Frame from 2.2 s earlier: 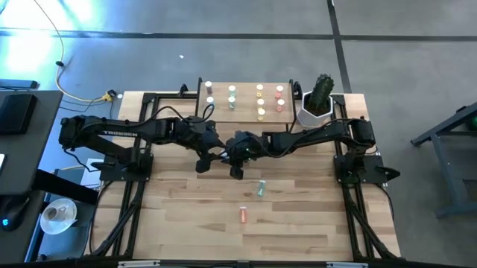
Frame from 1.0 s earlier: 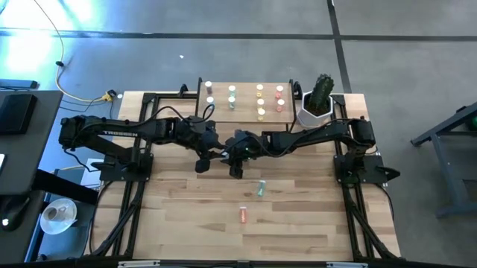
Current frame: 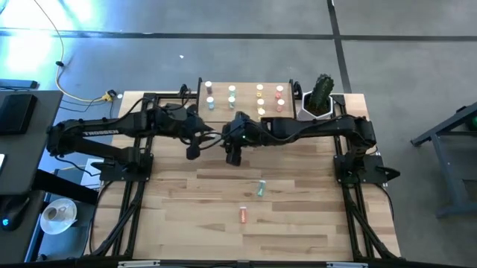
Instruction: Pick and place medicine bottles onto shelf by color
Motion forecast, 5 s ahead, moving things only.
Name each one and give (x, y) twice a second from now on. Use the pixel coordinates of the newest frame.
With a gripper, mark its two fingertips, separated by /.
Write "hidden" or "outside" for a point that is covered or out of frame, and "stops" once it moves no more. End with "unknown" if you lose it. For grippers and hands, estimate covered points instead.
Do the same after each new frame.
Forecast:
blue medicine bottle: (215, 138) (209, 120) (210, 114) stops
robot's left gripper: (214, 131)/(215, 137) (208, 114)/(210, 119) (210, 110)/(211, 115) (209, 108)/(211, 113) (208, 108)/(210, 113) (208, 107)/(211, 114) (202, 101)/(206, 109) (195, 115)/(198, 124) (199, 137)/(200, 146) (199, 146)/(200, 154) (199, 147)/(200, 156)
robot's right gripper: (220, 145)/(223, 135) (227, 121)/(230, 110) (233, 113)/(237, 102) (235, 111)/(239, 101) (235, 110)/(240, 99) (235, 110)/(240, 100) (238, 114)/(242, 104) (250, 143)/(254, 134) (256, 166)/(263, 159) (239, 192)/(246, 185) (243, 212)/(251, 207)

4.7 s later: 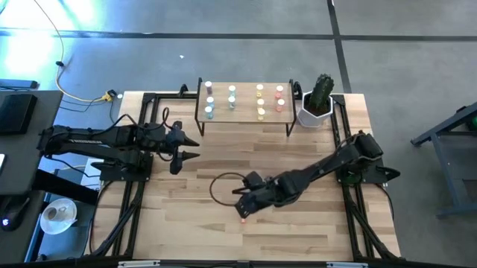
red medicine bottle: (243, 214) hidden hidden hidden hidden (212, 181) (204, 158) (202, 151) (202, 149) stops
robot's left gripper: (199, 146)/(200, 155) (199, 147)/(199, 156) (198, 147)/(198, 155) (198, 147)/(199, 155) (197, 151)/(197, 160) (202, 156)/(199, 166) (206, 148)/(203, 159) (207, 145)/(203, 156) (208, 144)/(205, 154) (207, 146)/(206, 152) (210, 146)/(209, 152)
robot's right gripper: (240, 200)/(248, 194) (240, 218)/(247, 213) (241, 220)/(248, 215) (246, 217)/(249, 216) (232, 205)/(235, 202) (214, 186)/(215, 182) (203, 159)/(205, 155) (204, 156)/(206, 152) (203, 154)/(205, 149) (203, 153)/(205, 148) (207, 156)/(211, 146)

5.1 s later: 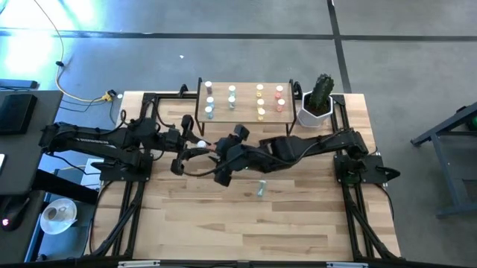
red medicine bottle: (204, 147) (210, 153) (215, 156) hidden hidden hidden hidden hidden hidden (284, 122) (283, 117)
robot's left gripper: (211, 145)/(210, 151) (212, 152)/(211, 157) (220, 158)/(220, 163) (224, 154)/(223, 159) (224, 152)/(224, 157) (224, 152)/(224, 157) (224, 145)/(224, 156) stops
robot's right gripper: (210, 156)/(215, 145) (221, 156)/(224, 144) (218, 158)/(220, 147) (217, 161)/(220, 150) (218, 157)/(219, 150) (218, 155)/(219, 150) (226, 143)/(227, 139) (264, 122)/(267, 118) (284, 128)/(288, 125) (280, 120)/(283, 117) (279, 115)/(283, 112)

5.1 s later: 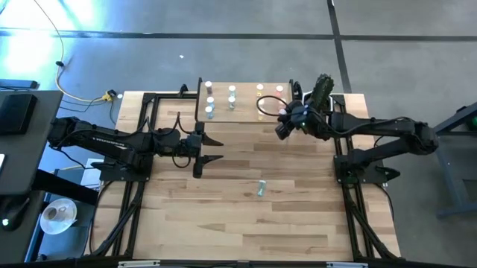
robot's left gripper: (224, 145)/(224, 156) (224, 145)/(224, 156) (224, 145)/(224, 156) (224, 146)/(224, 156) (224, 146)/(224, 156) (224, 146)/(224, 156) (220, 148)/(221, 158) (210, 140)/(211, 150) (205, 141)/(207, 151) stops
robot's right gripper: (280, 114)/(283, 111) (281, 115)/(284, 112) (279, 116)/(283, 113) (279, 118)/(284, 113) (278, 118)/(285, 113) (284, 116)/(290, 112) (270, 147)/(275, 142) (253, 170)/(256, 165) (253, 177)/(259, 172) (255, 191)/(262, 189) (258, 192)/(265, 190)

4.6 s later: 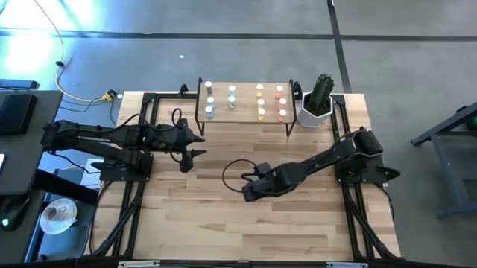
green medicine bottle: hidden hidden hidden hidden hidden (222, 174) (216, 171) (215, 170) (215, 170) (215, 170) (216, 159)
robot's left gripper: (205, 141)/(206, 151) (205, 141)/(206, 151) (205, 142)/(206, 151) (205, 144)/(206, 153) (204, 161)/(202, 170) (205, 161)/(203, 170) (211, 162)/(210, 171) (214, 165)/(211, 174) stops
robot's right gripper: (255, 191)/(262, 189) (258, 193)/(265, 191) (260, 194)/(266, 192) (260, 192)/(263, 190) (238, 186)/(240, 183) (222, 182)/(223, 179) (219, 177)/(220, 174) (218, 177)/(220, 174) (218, 177)/(219, 174) (218, 177)/(219, 174) (216, 175)/(219, 168)

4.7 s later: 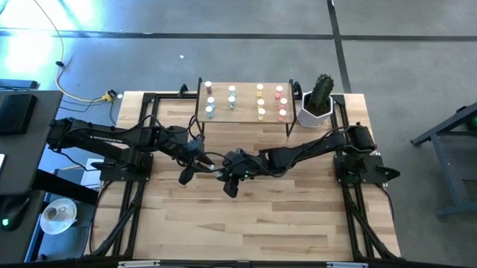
green medicine bottle: (215, 170) (216, 151) (216, 131) (217, 111) (224, 113) (230, 114) stops
robot's left gripper: (214, 167)/(213, 172) (214, 161)/(214, 166) (213, 136)/(213, 142) (213, 103)/(214, 109) (221, 107)/(221, 113) (229, 111)/(229, 117) stops
robot's right gripper: (218, 177)/(219, 172) (218, 169)/(221, 162) (231, 134)/(235, 126) (246, 112)/(253, 105) (258, 112)/(265, 105) (260, 112)/(267, 106) stops

